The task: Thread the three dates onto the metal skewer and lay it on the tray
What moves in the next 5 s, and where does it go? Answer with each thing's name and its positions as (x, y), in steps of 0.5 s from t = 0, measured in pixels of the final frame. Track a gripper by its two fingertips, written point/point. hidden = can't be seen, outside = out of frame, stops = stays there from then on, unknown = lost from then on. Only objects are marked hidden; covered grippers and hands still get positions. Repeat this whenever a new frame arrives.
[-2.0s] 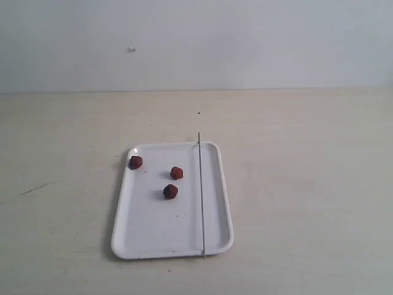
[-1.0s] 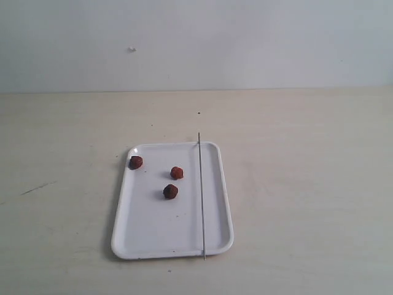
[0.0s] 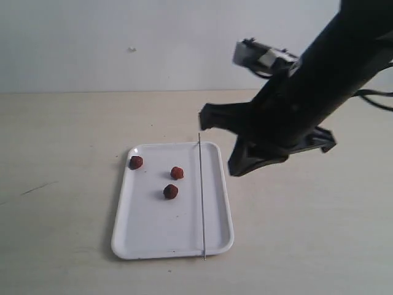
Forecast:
thin metal skewer: (201, 194) (201, 194) (201, 194) (201, 194) (201, 194) (201, 194) (197, 183) (214, 113) (205, 92) (147, 112) (202, 129)
robot's right gripper: (234, 169)/(235, 169) (188, 205)/(188, 205) (184, 219)/(209, 215) (184, 227)/(211, 222) (183, 228)/(210, 224) (191, 229)/(206, 227) (197, 228)/(199, 228) (218, 144)/(219, 143) (265, 123)/(265, 122) (221, 134)/(222, 132) (264, 140)/(264, 139)

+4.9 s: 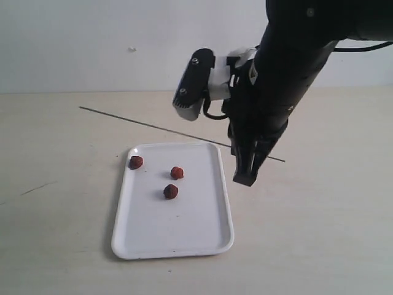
thin metal skewer: (182, 134) (280, 109) (268, 115) (256, 120) (255, 117) (254, 114) (254, 111) (254, 109) (254, 108) (254, 107) (253, 104)
dark red date: (136, 162) (136, 162) (136, 162) (136, 162) (136, 162) (136, 162) (135, 162) (134, 159) (134, 154) hidden hidden
robot's left gripper: outside outside (93, 111)/(94, 112) (113, 139)/(114, 166) (137, 141)/(134, 168) (138, 152)/(132, 178) (137, 153)/(130, 179) (137, 152)/(131, 175) (133, 145)/(123, 167) (144, 134)/(140, 158) (139, 142)/(136, 165)
robot's right gripper: (238, 153)/(239, 151) (312, 139)/(313, 138) (302, 141)/(303, 140) (287, 151)/(287, 151) (283, 145)/(284, 145) (285, 146)/(285, 146) (284, 144)/(285, 144) (284, 142)/(284, 141) (283, 141)/(284, 141) stops

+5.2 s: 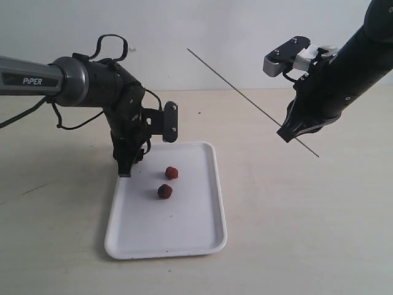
thin metal skewer: (253, 103) (253, 102) (252, 102) (251, 103) (230, 135) (201, 134) (197, 121) (195, 111) (195, 116) (196, 118) (197, 119)
dark red date: hidden hidden hidden hidden (105, 85) (96, 66) (96, 70) (99, 64) (101, 53) (103, 67) (111, 75)
robot's left gripper: (136, 141)/(134, 164) (136, 149)/(135, 160) (133, 143)/(133, 154) (124, 108)/(129, 117) (104, 87)/(110, 88) (97, 71)/(102, 69) (96, 74)/(102, 71) (98, 72)/(104, 65) (104, 59)/(109, 49) (106, 78)/(112, 69) (109, 74)/(116, 65)
robot's right gripper: (283, 137)/(283, 136) (282, 136)/(283, 135) (282, 135)/(283, 135) (282, 136)/(283, 136) (269, 162)/(269, 161) (248, 166)/(248, 165) (247, 151)/(247, 150) (243, 148)/(243, 147) (245, 149)/(245, 148) (237, 151)/(237, 150) (243, 151)/(243, 150)

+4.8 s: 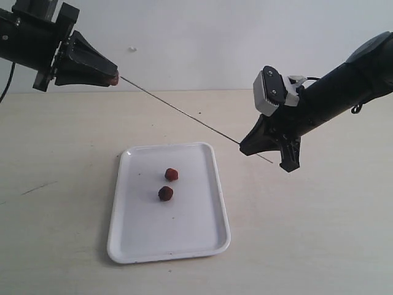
dark red date: (112, 78) (110, 71) (115, 71) (119, 73) (118, 74) (117, 75) (115, 77) (117, 81) (116, 75) (116, 76) (124, 82)
robot's left gripper: (113, 83)/(119, 75) (107, 75)/(114, 67) (119, 77)/(125, 68) (120, 77)/(126, 69) (111, 79)/(117, 71) (112, 80)/(119, 72) (115, 81)/(121, 74) (117, 88)/(124, 80) (116, 76)/(122, 68) (114, 79)/(121, 71) (126, 87)/(133, 80)

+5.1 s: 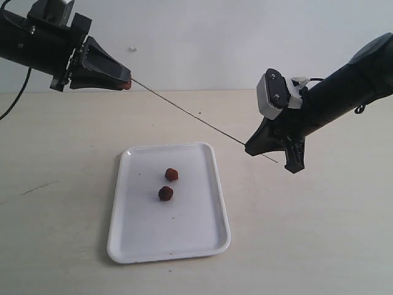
thin metal skewer: (202, 120) (192, 123) (192, 116) (186, 112) (182, 105) (180, 90) (197, 65) (262, 57) (259, 55) stops
dark red date: (125, 84) (125, 85) (125, 88) (138, 93) (144, 86) (147, 66) (170, 33) (245, 20) (242, 16) stops
robot's left gripper: (127, 87)/(133, 80) (127, 88)/(133, 81) (127, 92)/(133, 86) (144, 98)/(151, 94) (140, 100)/(156, 90) (134, 88)/(156, 77) (114, 94)/(136, 88) (138, 140)/(165, 152) (146, 181)/(176, 192) (151, 192)/(182, 201) (154, 193)/(180, 200)
robot's right gripper: (245, 153)/(245, 152) (236, 159)/(236, 158) (236, 147)/(236, 146) (227, 144)/(227, 143) (223, 141)/(223, 140) (222, 131)/(223, 130) (225, 115)/(225, 114) (273, 107)/(274, 107) (269, 105)/(270, 105) stops

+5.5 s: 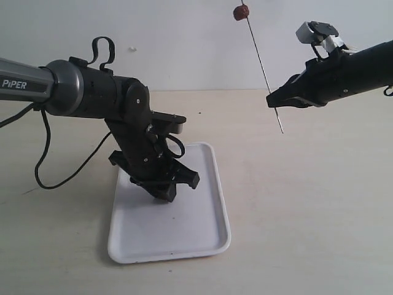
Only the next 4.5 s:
thin metal skewer: (257, 53) (257, 53) (247, 57) (186, 117) (176, 127) (167, 138) (157, 149) (157, 149) (154, 140) (151, 126)
dark red date: (241, 12) (241, 12) (229, 11) (158, 68) (147, 79) (135, 91) (124, 102) (124, 103) (123, 96) (122, 83)
dark red date: hidden hidden hidden (100, 75) (105, 72) (109, 68) (114, 65) (112, 63) (113, 66) hidden
robot's left gripper: (159, 196)/(175, 200) (159, 194)/(174, 199) (133, 143)/(149, 144) (98, 79)/(110, 71) (95, 68)/(106, 59) (101, 69)/(113, 60) (111, 69)/(123, 61) (110, 67)/(121, 59) (109, 72)/(121, 63) (116, 74)/(128, 65)
robot's right gripper: (266, 103)/(267, 103) (266, 103)/(267, 103) (254, 106)/(255, 106) (199, 163)/(200, 163) (177, 199)/(178, 199) (175, 196)/(176, 196) (173, 193)/(174, 193) (174, 194)/(174, 193) (175, 191)/(176, 191) (168, 169)/(168, 169)

